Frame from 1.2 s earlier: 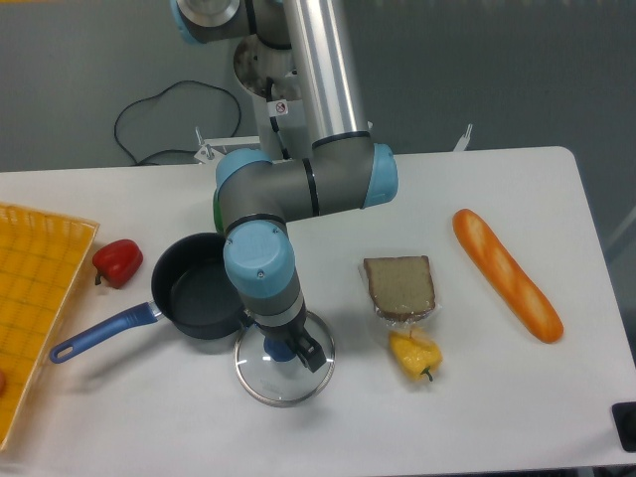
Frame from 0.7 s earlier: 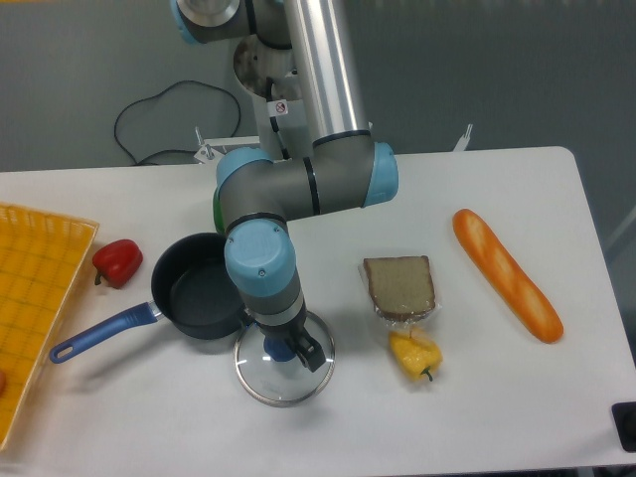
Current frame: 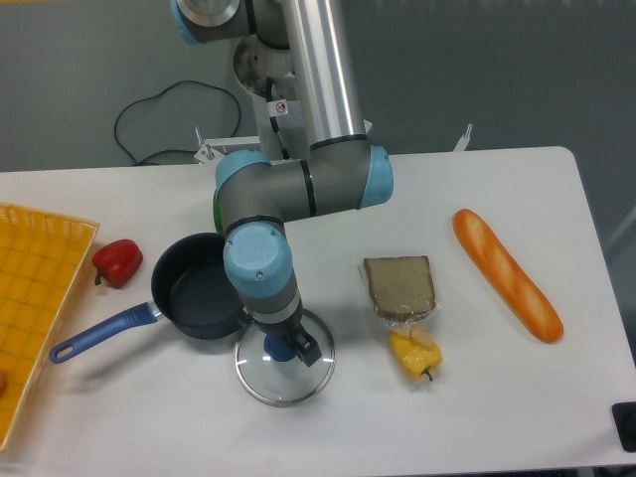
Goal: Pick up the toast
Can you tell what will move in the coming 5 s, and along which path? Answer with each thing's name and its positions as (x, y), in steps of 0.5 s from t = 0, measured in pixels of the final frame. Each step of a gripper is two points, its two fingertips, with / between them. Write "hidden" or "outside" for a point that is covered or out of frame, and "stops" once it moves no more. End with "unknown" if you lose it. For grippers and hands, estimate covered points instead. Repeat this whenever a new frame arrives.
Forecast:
gripper: (304, 357)/(268, 318) (304, 357)/(268, 319) (303, 360)/(266, 322) (319, 360)/(280, 323) (384, 324)/(331, 305) (409, 312)/(352, 314) (441, 314)/(386, 325) (441, 328)/(386, 336) (440, 328)/(386, 336) (437, 332)/(389, 339) (441, 334)/(393, 342)

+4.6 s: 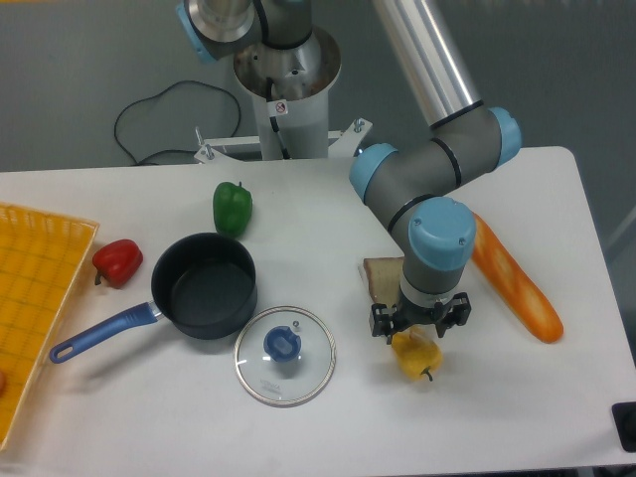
toast slice in plastic wrap: (399, 287) (399, 286) (399, 284) (398, 281) (396, 277) (396, 277) (396, 277) (397, 275) (401, 274) (409, 280) (406, 291)
gripper: (437, 332)/(389, 339) (442, 335)/(394, 344) (438, 340)/(398, 347) (432, 339)/(397, 344) (428, 337)/(397, 342) (426, 326)/(383, 328) (422, 325)/(380, 327) (412, 328)/(389, 329) (406, 330)/(398, 330) (410, 328)/(403, 328) (384, 320)/(376, 318)

